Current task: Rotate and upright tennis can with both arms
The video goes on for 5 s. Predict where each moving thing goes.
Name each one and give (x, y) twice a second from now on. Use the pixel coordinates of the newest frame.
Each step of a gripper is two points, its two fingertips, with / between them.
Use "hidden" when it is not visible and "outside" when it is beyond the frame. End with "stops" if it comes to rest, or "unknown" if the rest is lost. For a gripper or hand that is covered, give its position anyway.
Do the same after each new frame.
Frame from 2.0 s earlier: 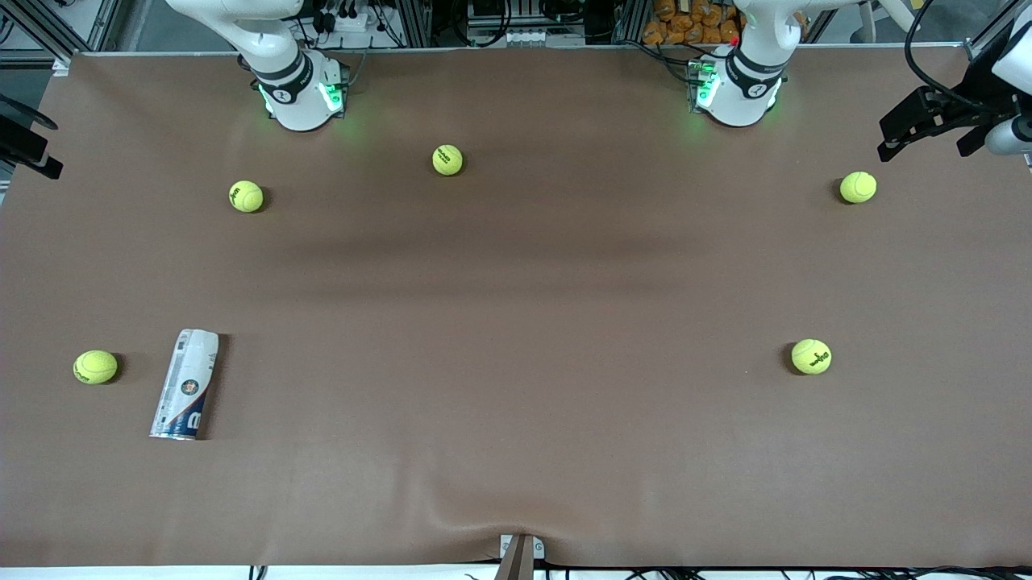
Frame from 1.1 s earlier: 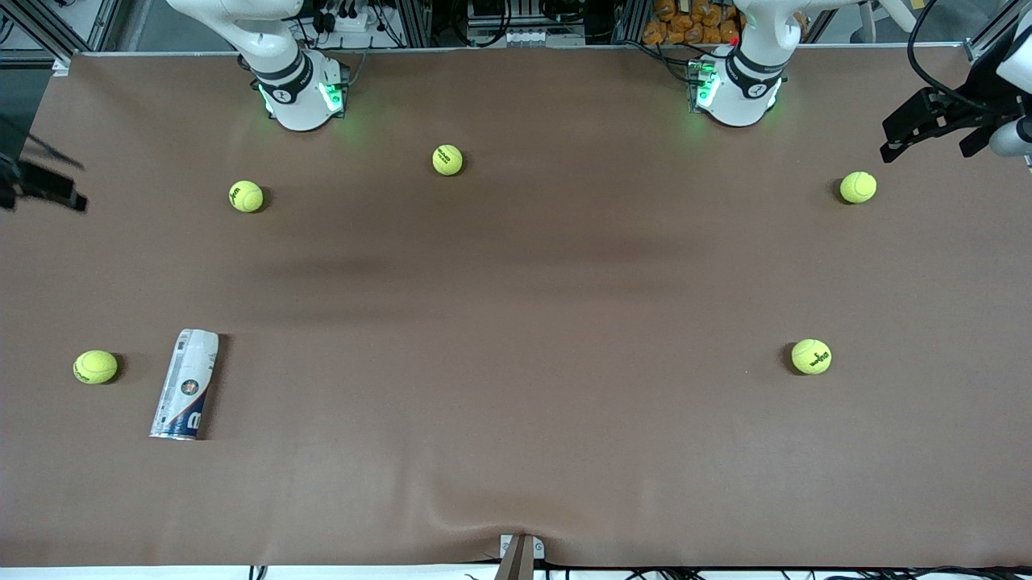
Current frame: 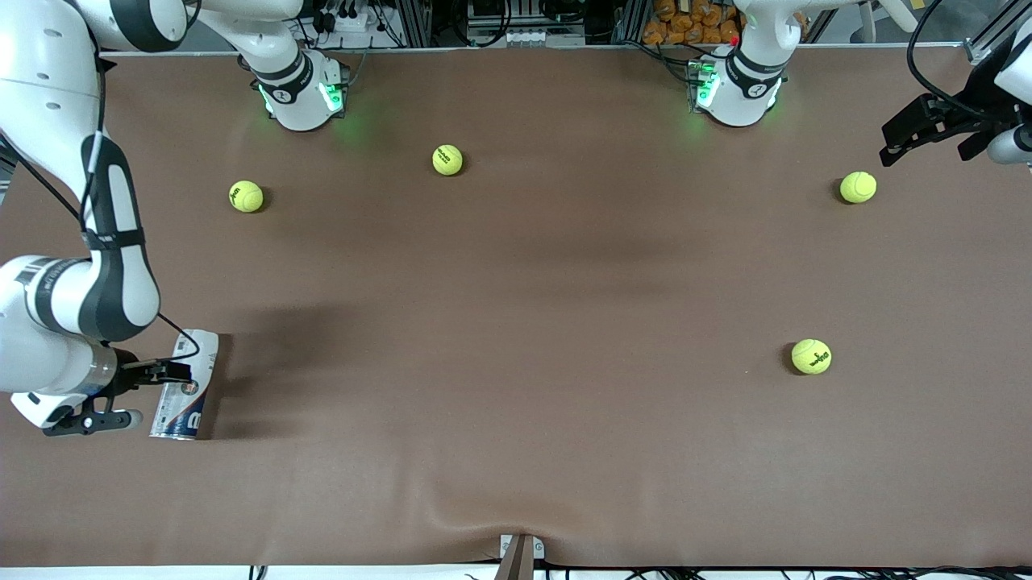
white and blue tennis can: (185, 383) (185, 383) (185, 383) (185, 384) (174, 401) (276, 407) (431, 344) (503, 324) (514, 321) stops
robot's left gripper: (886, 161)/(958, 154) (885, 160)/(957, 154) (885, 160)/(957, 154) (884, 159)/(956, 153) (884, 159)/(956, 153) (884, 159)/(956, 153) (882, 161)/(954, 155) (881, 162)/(952, 155) (873, 171)/(943, 165) (823, 193)/(883, 193) (731, 247)/(780, 246)
robot's right gripper: (137, 384)/(185, 378) (148, 389)/(194, 385) (160, 389)/(204, 385) (169, 389)/(200, 386) (136, 412)/(173, 401) (269, 426)/(299, 398) (450, 360)/(460, 327) (517, 341)/(514, 313) (522, 339)/(515, 309) (522, 343)/(514, 307) (528, 330)/(520, 292)

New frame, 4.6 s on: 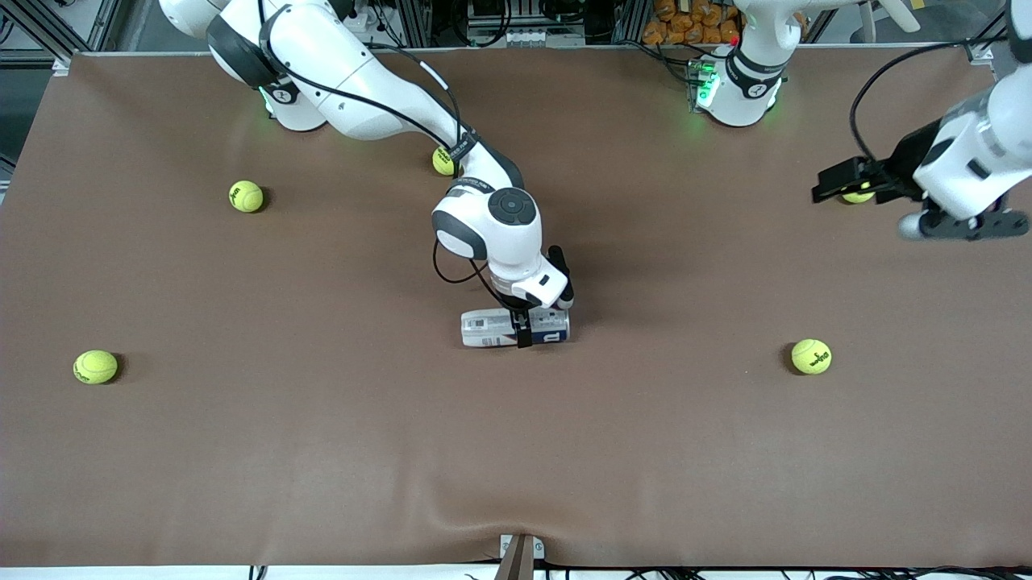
white and blue tennis can: (516, 329) (516, 329) (516, 329) (516, 329) (516, 329) (516, 330) (514, 334) (511, 337) (557, 309) (585, 280) (524, 259)
robot's left gripper: (816, 197)/(874, 197) (713, 255)/(760, 253) (589, 309)/(621, 292) (557, 333)/(578, 310) (560, 341)/(576, 323) (554, 347)/(567, 329) (546, 349)/(550, 342) (547, 352)/(547, 351) (581, 328)/(582, 327) (601, 287)/(603, 287) (506, 254)/(509, 254)
robot's right gripper: (522, 344)/(514, 308) (529, 328)/(521, 290) (494, 347)/(497, 304) (450, 360)/(470, 319) (410, 362)/(446, 330) (297, 376)/(346, 352) (184, 329)/(242, 315) (105, 270)/(168, 262) (38, 209)/(103, 206) (18, 164)/(84, 166) (20, 162)/(85, 168)

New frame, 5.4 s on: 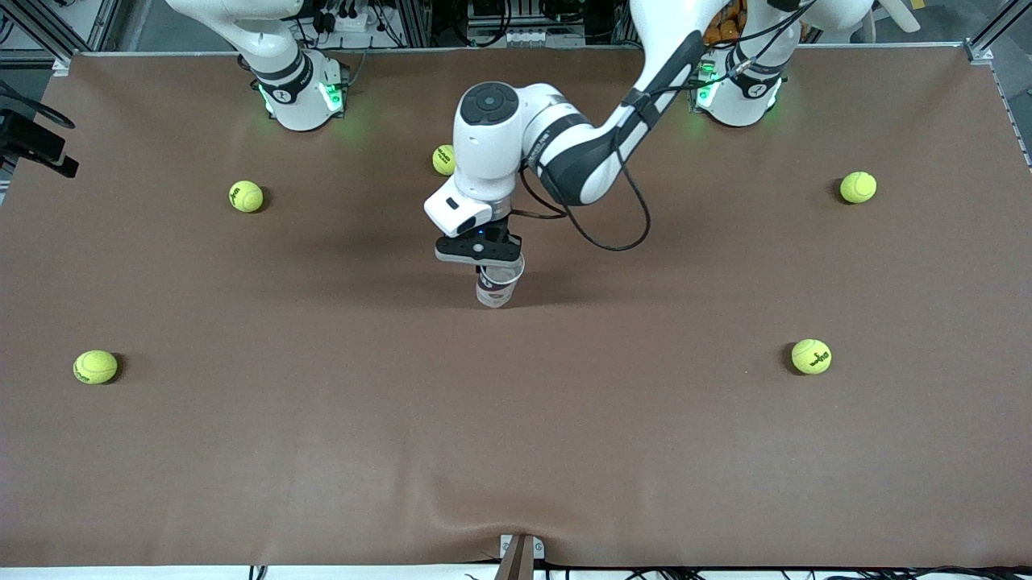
robot's left gripper: (478, 267)/(480, 267) (472, 272)/(483, 273) (441, 265)/(488, 273) (507, 263)/(571, 265) (703, 270)/(774, 255) (821, 226)/(894, 211) (877, 196)/(951, 186) (903, 175)/(977, 169) (912, 181)/(988, 175) stops

